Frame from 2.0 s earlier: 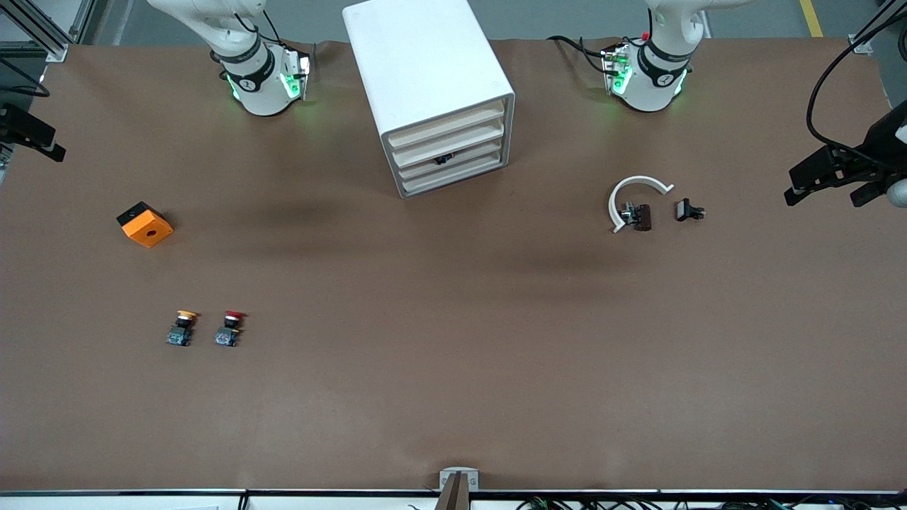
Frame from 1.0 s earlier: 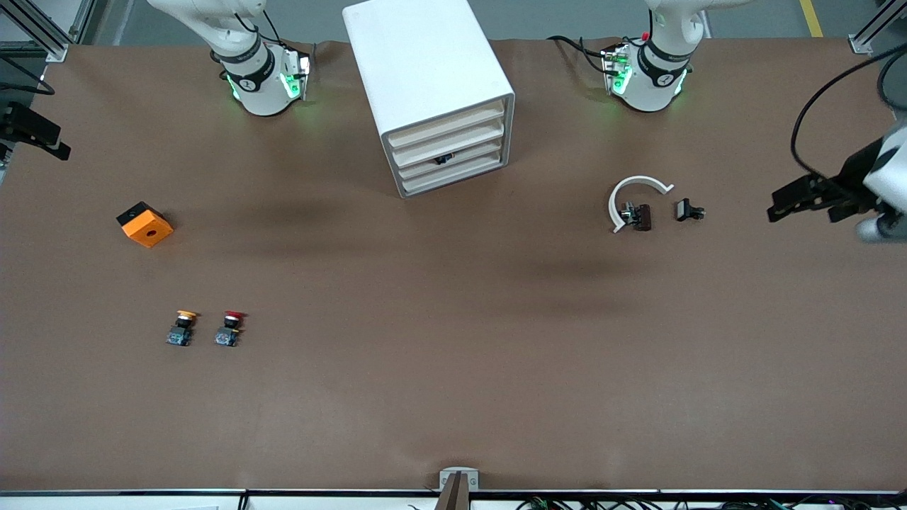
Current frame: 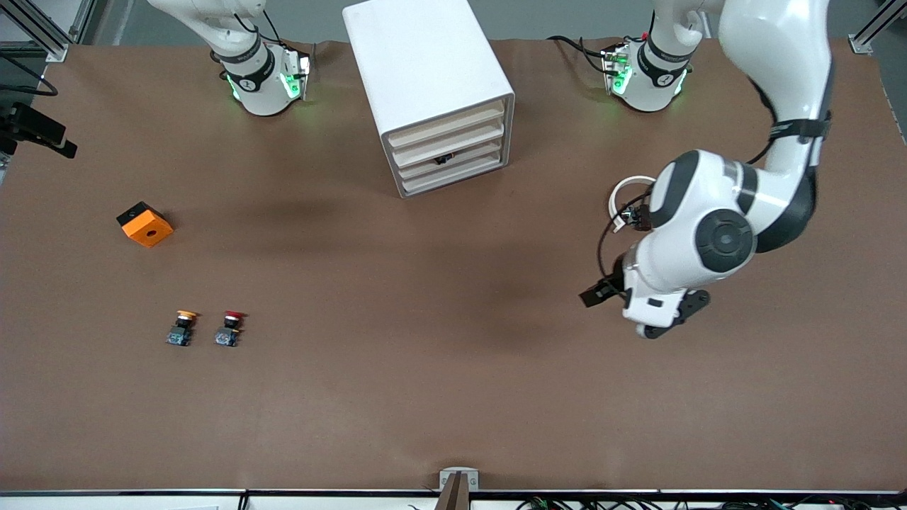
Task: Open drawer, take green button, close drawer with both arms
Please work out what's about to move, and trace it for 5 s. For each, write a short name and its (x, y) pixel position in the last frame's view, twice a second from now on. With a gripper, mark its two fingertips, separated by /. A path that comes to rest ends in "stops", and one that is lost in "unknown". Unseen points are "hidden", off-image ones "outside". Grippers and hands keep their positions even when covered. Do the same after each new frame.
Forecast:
white drawer: (445, 150) (445, 150) (445, 150) (445, 150) (445, 150) (445, 150) (445, 150) (445, 150) (449, 160) (455, 172) (459, 183)
green push button: (445, 157) (445, 157) (445, 157) (445, 157) (445, 157) (445, 157) (445, 157) (445, 157) (452, 170) (460, 185) (468, 198)
robot's left gripper: (587, 295)/(624, 272) (513, 283)/(537, 248) (511, 240)/(525, 205) (505, 214)/(513, 184) (497, 196)/(501, 179) (494, 171)/(498, 156) (490, 161)/(493, 147) (486, 144)/(488, 135) (489, 145)/(489, 141) (503, 178)/(504, 173) (505, 194)/(505, 190)
robot's right gripper: (17, 149)/(73, 152) (17, 149)/(73, 152) (17, 149)/(73, 152) (14, 149)/(70, 152) (6, 148)/(64, 152) (31, 176)/(84, 180) (39, 203)/(91, 208) (35, 206)/(88, 211) (37, 206)/(90, 211) (65, 204)/(113, 219) (182, 216)/(222, 239)

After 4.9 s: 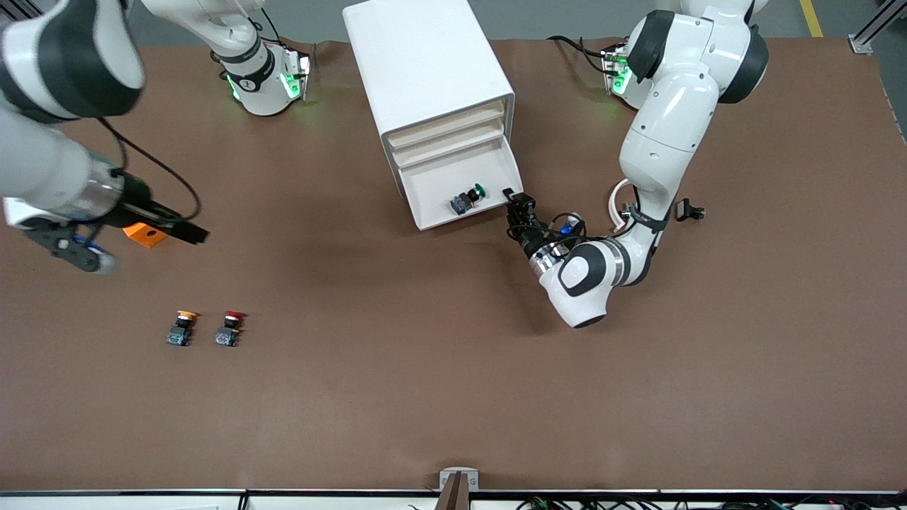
robot's left gripper: (505, 194)/(506, 189) (503, 200)/(505, 189) (501, 223)/(509, 196) (523, 243)/(544, 212) (547, 267)/(579, 243) (531, 306)/(565, 286) (520, 321)/(556, 305) (512, 320)/(548, 305) stops
robot's right gripper: (163, 213)/(204, 236) (282, 212)/(319, 239) (381, 210)/(413, 238) (417, 210)/(446, 237) (434, 203)/(462, 231) (440, 200)/(467, 226) (444, 195)/(471, 220) (445, 193)/(473, 218) (451, 195)/(472, 213) stops

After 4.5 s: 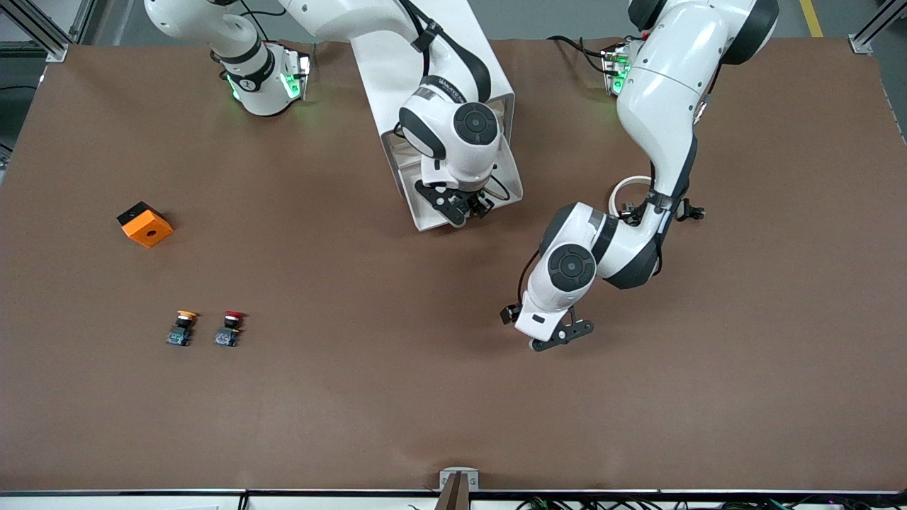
white drawer: (459, 183) (459, 183) (459, 183) (459, 182) (457, 179) (456, 177) (454, 172) (450, 161) (445, 151) stops
robot's left gripper: (514, 318)/(549, 305) (511, 316)/(548, 303) (505, 306)/(542, 294) (499, 295)/(536, 284) (475, 261)/(511, 254) (450, 228)/(487, 224) (438, 208)/(474, 204) (431, 189)/(466, 184) (429, 178)/(463, 169) (432, 175)/(466, 165) (465, 239)/(501, 228)
robot's right gripper: (452, 195)/(472, 212) (456, 199)/(468, 209) (453, 197)/(465, 208) (425, 211)/(440, 221) (314, 285)/(331, 293) (278, 329)/(295, 334) (267, 336)/(284, 338) (261, 343)/(277, 345) (260, 340)/(276, 343) (269, 336)/(285, 340) (275, 331)/(291, 333)

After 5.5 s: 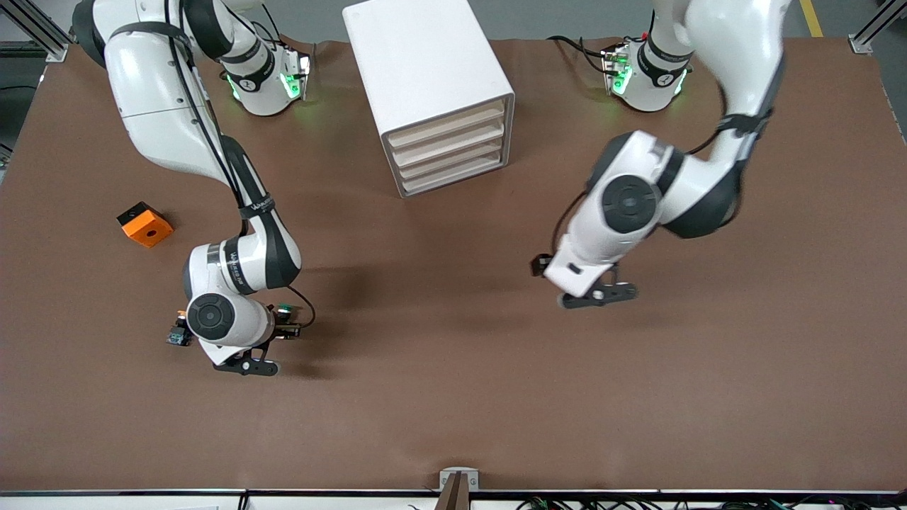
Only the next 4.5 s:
robot's left gripper: (545, 273)/(588, 267) (676, 265)/(726, 258) (771, 221)/(825, 220) (793, 210)/(850, 209) (823, 217)/(888, 216) (829, 205)/(894, 206) (811, 199)/(876, 201) (804, 200)/(868, 202) (794, 194)/(855, 197) (791, 191)/(853, 193)
robot's right gripper: (270, 328)/(286, 330) (268, 330)/(285, 332) (268, 336)/(285, 338) (245, 332)/(284, 337) (167, 310)/(212, 313) (75, 259)/(126, 262) (22, 219)/(78, 221) (21, 217)/(77, 220) (0, 206)/(59, 209) outside/(44, 183)

